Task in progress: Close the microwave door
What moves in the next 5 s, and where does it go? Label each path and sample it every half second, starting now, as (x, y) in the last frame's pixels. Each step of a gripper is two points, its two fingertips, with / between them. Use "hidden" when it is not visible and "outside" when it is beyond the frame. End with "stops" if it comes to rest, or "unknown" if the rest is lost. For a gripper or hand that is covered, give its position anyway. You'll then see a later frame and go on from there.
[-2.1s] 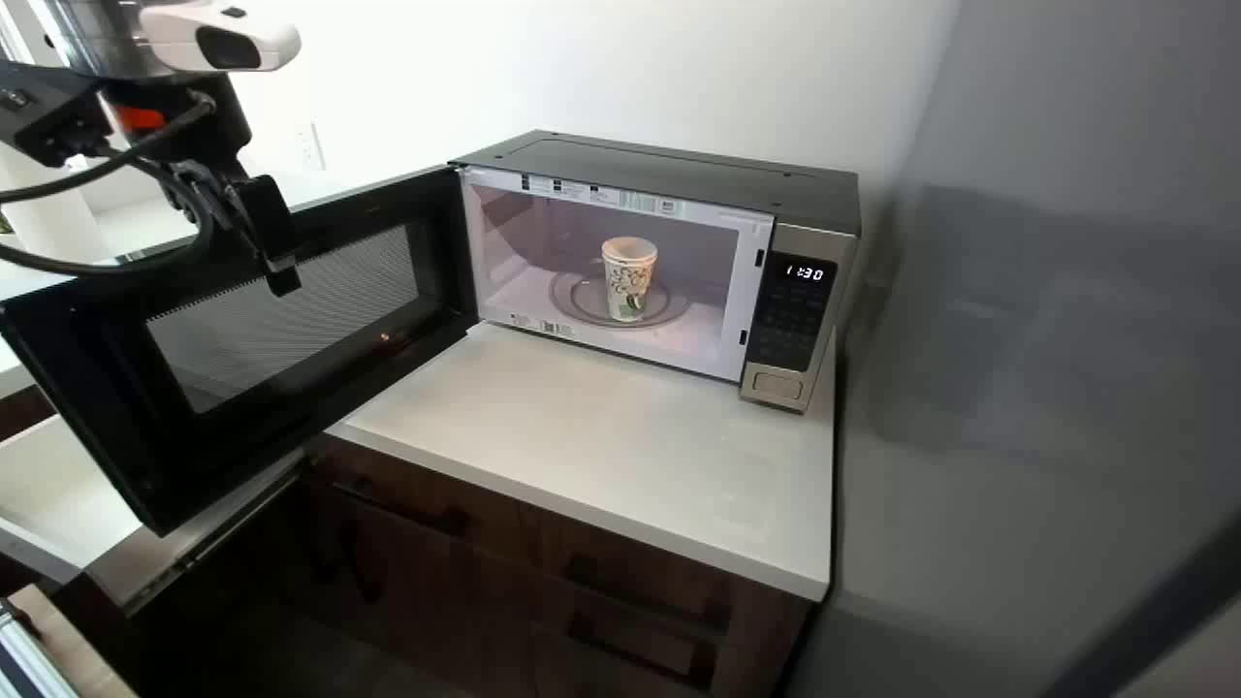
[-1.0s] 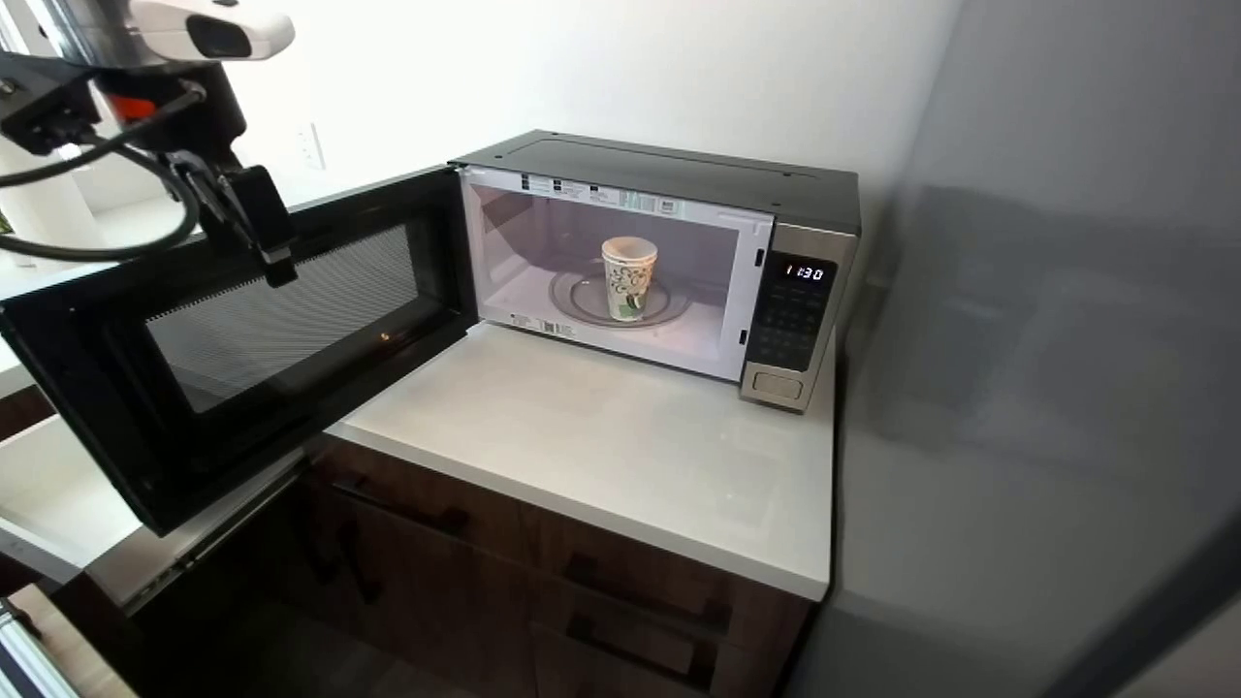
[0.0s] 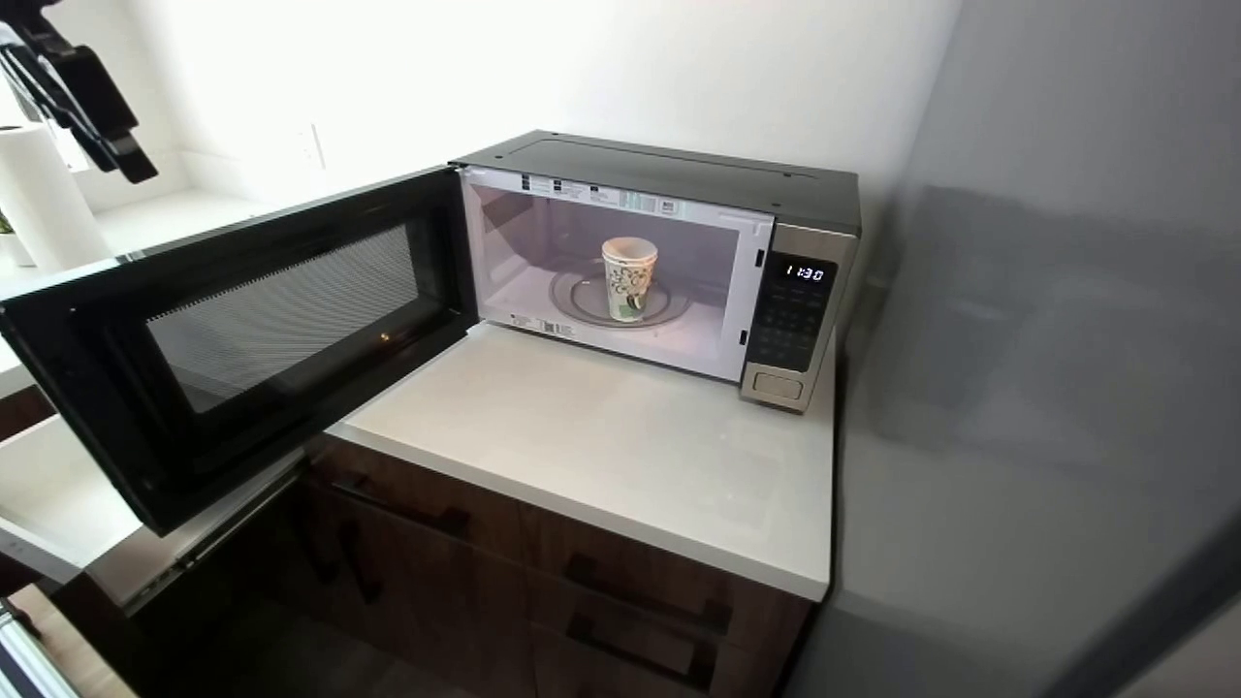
microwave door: (264, 330) (264, 330) (264, 330) (284, 342) (341, 354) (436, 357) (520, 341) (557, 326) (572, 320) (592, 307) (599, 299)
gripper: (151, 179)/(122, 169) (146, 227)/(144, 226) (187, 259)/(187, 259) (234, 256)/(234, 256) (308, 267)/(308, 266) (410, 264)/(410, 264) (420, 271)/(420, 271) (476, 246)/(475, 246) (548, 256)/(548, 256) (607, 254)/(606, 254) (641, 243)/(640, 244)

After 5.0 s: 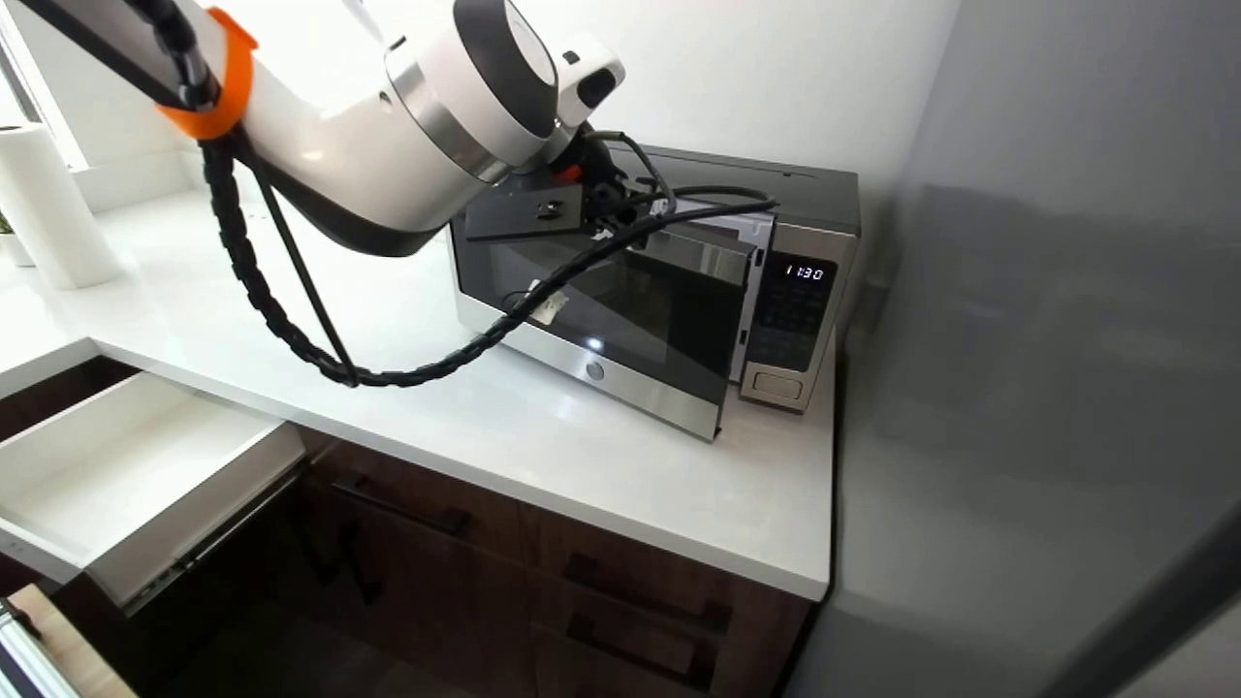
gripper: (641, 243)/(640, 244) (648, 243)/(648, 244) (692, 245)/(691, 245) (724, 257)/(723, 257) (733, 254)/(733, 254) (744, 247)/(743, 247) (743, 244)/(743, 244) (752, 249)/(751, 249) (773, 267)/(733, 273) (647, 279)/(575, 286) (460, 251)/(400, 237)

